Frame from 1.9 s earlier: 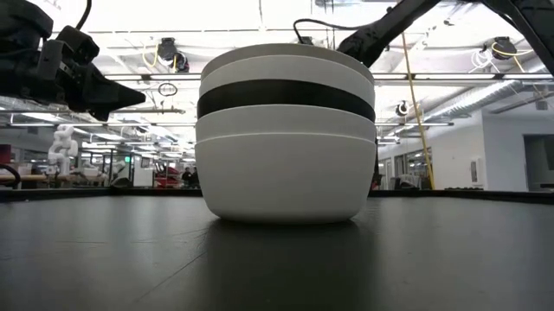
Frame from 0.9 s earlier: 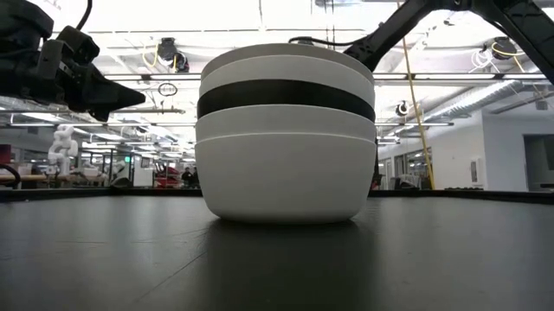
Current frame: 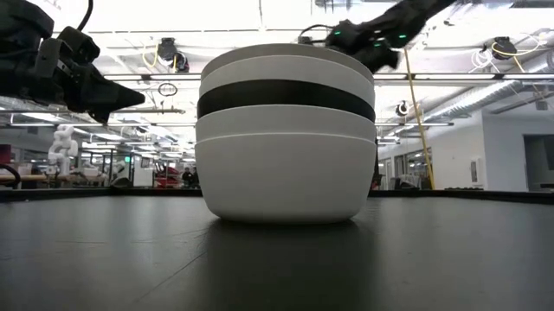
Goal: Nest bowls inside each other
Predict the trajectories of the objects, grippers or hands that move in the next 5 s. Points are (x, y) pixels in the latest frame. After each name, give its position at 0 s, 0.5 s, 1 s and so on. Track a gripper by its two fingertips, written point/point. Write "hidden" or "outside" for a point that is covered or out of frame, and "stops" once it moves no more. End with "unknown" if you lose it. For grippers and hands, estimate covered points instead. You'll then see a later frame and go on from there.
dark gray bowl: hidden (369, 72) (403, 78) (418, 84) (421, 51) (388, 12) (335, 13) (331, 29) (326, 44) (339, 54) (331, 80)
beige bowl: (287, 105) (287, 105) (287, 105) (287, 105) (287, 105) (287, 105) (290, 106) (303, 107) (317, 108) (327, 109) (327, 102)
white bowl: (287, 118) (287, 118) (287, 118) (287, 118) (287, 118) (287, 118) (289, 119) (303, 120) (317, 121) (327, 122) (327, 119)
black bowl: (286, 136) (286, 136) (286, 136) (286, 136) (286, 136) (286, 136) (288, 137) (303, 138) (317, 139) (326, 140) (326, 138)
white bowl: (286, 156) (286, 156) (286, 156) (286, 156) (286, 156) (286, 156) (288, 157) (303, 157) (317, 158) (326, 159) (326, 157)
white bowl: (286, 177) (286, 177) (286, 177) (286, 177) (286, 177) (286, 177) (288, 177) (303, 178) (317, 178) (326, 178) (326, 178)
right gripper: (308, 104)/(313, 106) (377, 77)/(381, 81) (411, 84)/(414, 88) (422, 93)/(426, 97) (410, 76)/(413, 81) (370, 48)/(373, 52) (326, 42)/(330, 46) (326, 49)/(330, 53) (327, 56)/(331, 60) (334, 65)/(338, 68) (329, 91)/(332, 96)

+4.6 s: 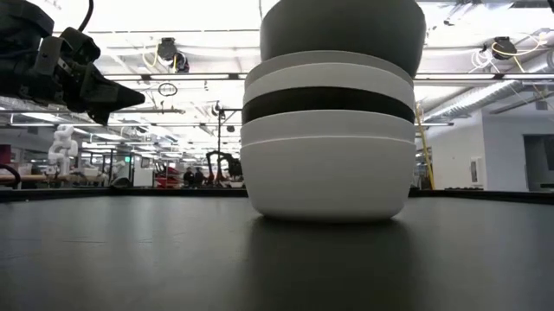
dark gray bowl: (342, 56) (328, 86) (319, 96) (318, 98) (315, 74) (313, 48) (317, 77) (310, 87) stops
beige bowl: (329, 110) (326, 100) (317, 98) (317, 103) (318, 99) (317, 93) (315, 95) (307, 97) stops
white bowl: (329, 123) (326, 118) (316, 116) (315, 119) (316, 116) (317, 113) (314, 114) (306, 115) stops
black bowl: (328, 140) (325, 137) (315, 136) (314, 138) (316, 136) (316, 133) (312, 134) (305, 135) stops
white bowl: (328, 159) (325, 156) (315, 155) (314, 157) (315, 156) (316, 153) (312, 154) (305, 155) stops
white bowl: (328, 178) (325, 178) (315, 178) (314, 178) (315, 178) (316, 177) (312, 177) (305, 178) stops
right gripper: (336, 67)/(339, 70) (327, 98)/(330, 102) (318, 107)/(320, 111) (316, 110)/(319, 114) (315, 88)/(318, 93) (316, 66)/(318, 70) (320, 90)/(322, 94) (313, 92)/(319, 104) (329, 63)/(337, 78) (356, 39)/(368, 57) (391, 54)/(396, 60)

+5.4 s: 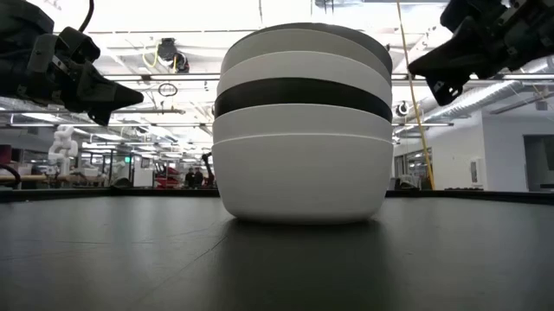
right gripper: (408, 67)/(410, 71) (413, 71)/(416, 75) (421, 62)/(423, 66) (430, 59)/(431, 64) (434, 62)/(436, 67) (431, 69)/(433, 73) stops

